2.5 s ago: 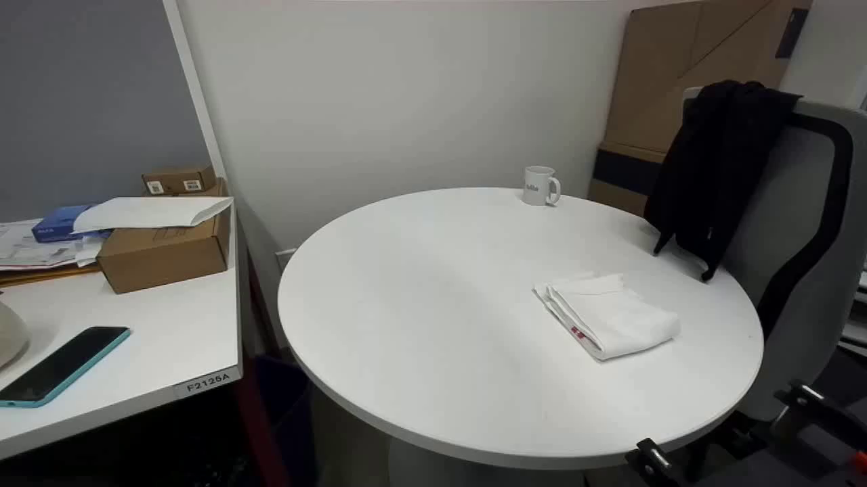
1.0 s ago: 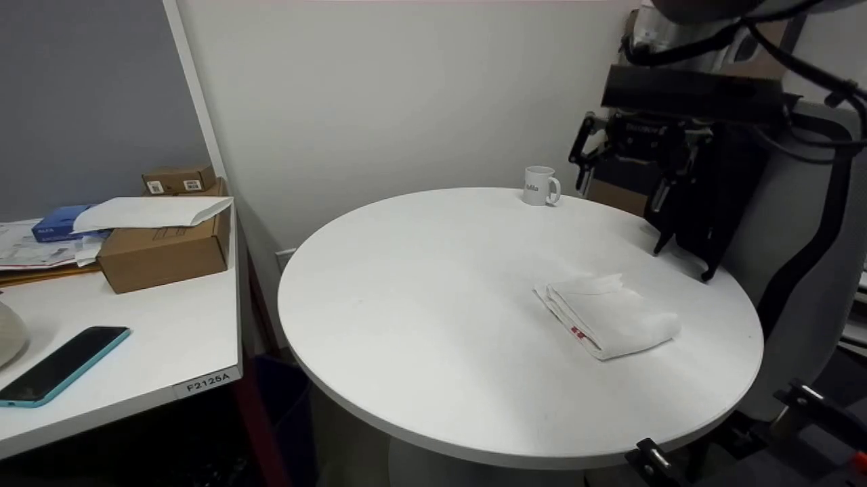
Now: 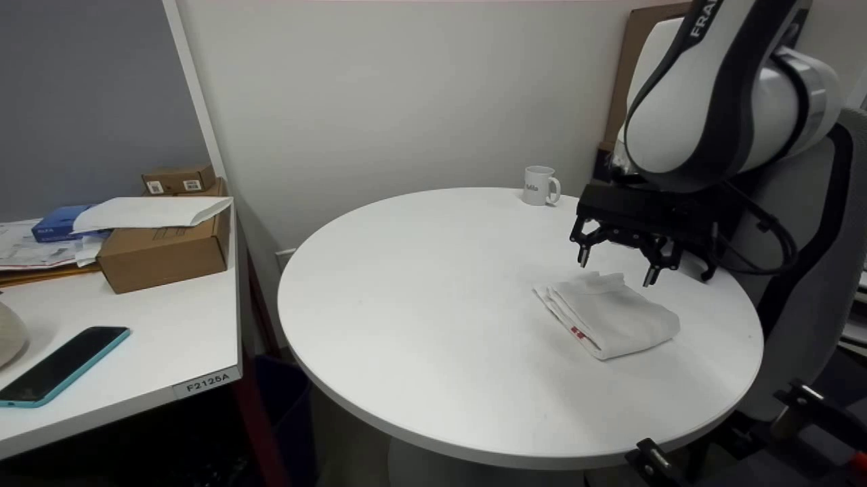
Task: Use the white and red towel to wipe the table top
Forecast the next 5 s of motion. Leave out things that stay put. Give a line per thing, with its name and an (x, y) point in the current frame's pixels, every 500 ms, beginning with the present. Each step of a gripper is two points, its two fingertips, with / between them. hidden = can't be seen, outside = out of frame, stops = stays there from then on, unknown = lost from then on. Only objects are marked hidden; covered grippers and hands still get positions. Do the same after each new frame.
white and red towel: (607, 315) (607, 316) (596, 316) (568, 320) (555, 318) (559, 296) (584, 284) (643, 306) (619, 349) (568, 348) (504, 306)
gripper: (641, 283)/(584, 266) (616, 315)/(572, 297) (585, 310)/(572, 305) (550, 315)/(545, 313) (537, 312)/(533, 311) (520, 288)/(516, 287) (573, 276)/(570, 275) (637, 305)/(633, 304) (612, 359)/(608, 359) (556, 349)/(551, 349) (491, 304)/(488, 303)

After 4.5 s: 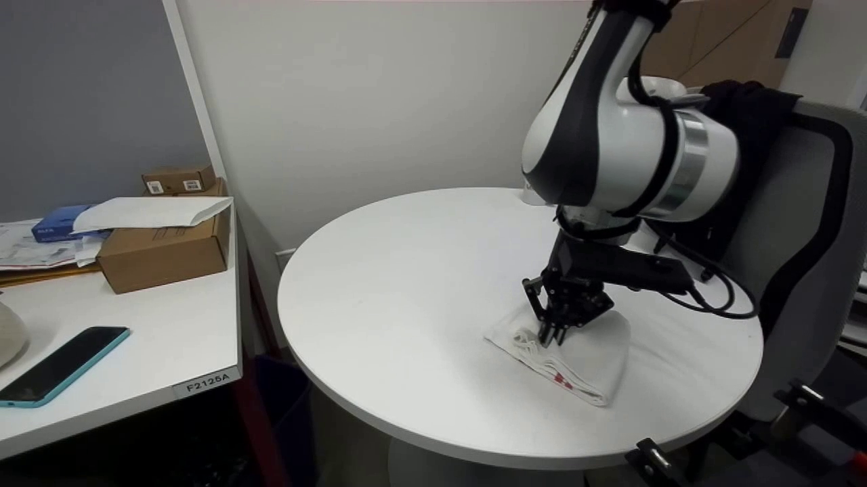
white and red towel: (564, 346) (506, 303) (531, 265) (590, 269) (595, 302) (545, 323) (496, 344) (415, 329) (417, 301) (459, 281) (487, 285)
gripper: (550, 346)/(546, 346) (490, 301)/(486, 300) (519, 266)/(516, 265) (585, 266)/(581, 265) (586, 304)/(583, 304) (555, 350)/(551, 350) (484, 341)/(480, 341) (397, 313)/(393, 312) (405, 274)/(401, 273) (483, 251)/(480, 250) (533, 259)/(530, 258)

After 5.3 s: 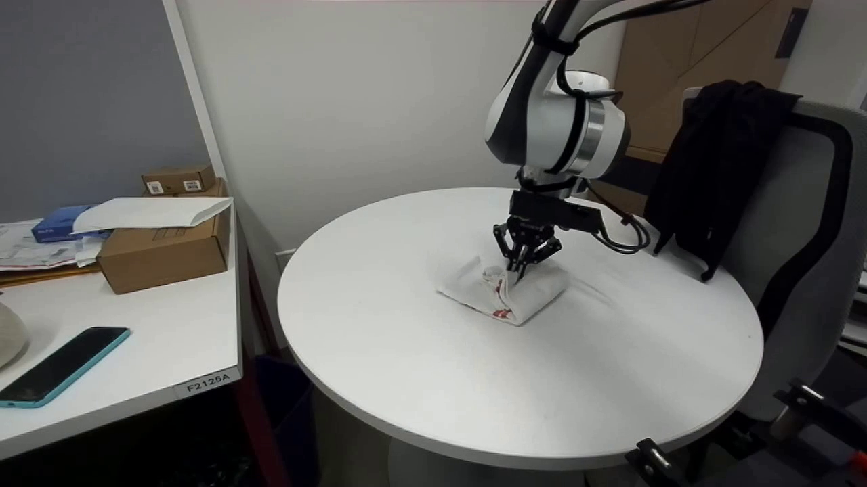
white and red towel: (505, 288) (508, 326) (522, 356) (602, 329) (605, 293) (571, 268) (532, 248) (535, 260) (544, 277) (564, 286) (579, 264)
gripper: (515, 280)/(511, 279) (482, 324)/(478, 324) (527, 335)/(523, 335) (612, 311)/(608, 312) (612, 282)/(609, 282) (576, 234)/(573, 234) (522, 240)/(519, 240) (485, 246)/(483, 246) (476, 273)/(474, 274) (547, 278)/(545, 278) (577, 249)/(574, 249)

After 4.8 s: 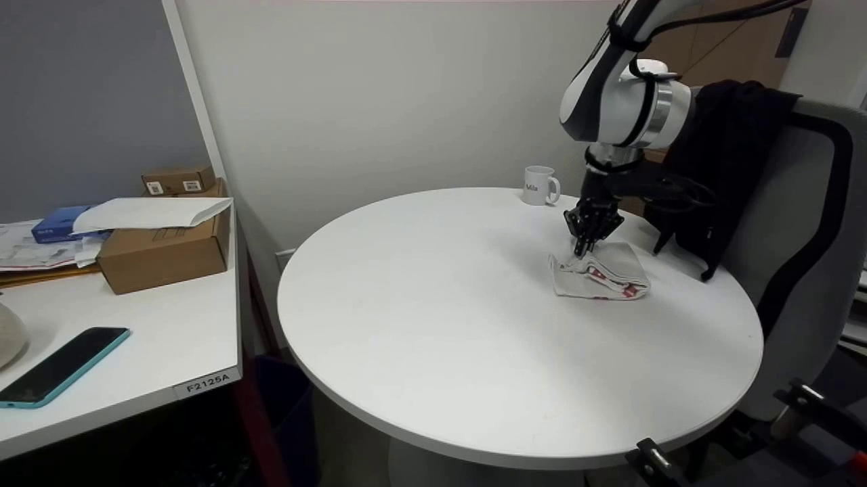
white and red towel: (600, 272) (544, 255) (457, 261) (457, 298) (457, 335) (540, 319) (595, 295) (645, 279) (662, 301) (612, 321) (536, 323)
gripper: (583, 259)/(581, 259) (531, 247)/(528, 247) (444, 246)/(442, 246) (414, 271)/(412, 271) (450, 329)/(448, 330) (532, 315)/(531, 317) (601, 278)/(600, 280) (636, 274)/(634, 275) (659, 301)/(657, 302) (595, 318)/(593, 319) (521, 316)/(519, 317)

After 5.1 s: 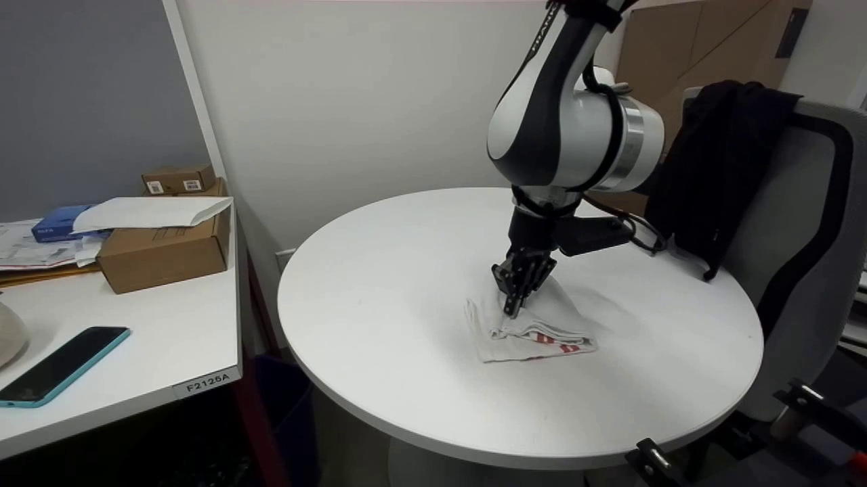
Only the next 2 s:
white and red towel: (526, 323) (465, 321) (449, 282) (463, 265) (463, 265)
gripper: (513, 316)/(511, 316) (446, 309)/(444, 310) (446, 248)/(444, 249) (498, 227)/(480, 230) (561, 200)/(524, 203)

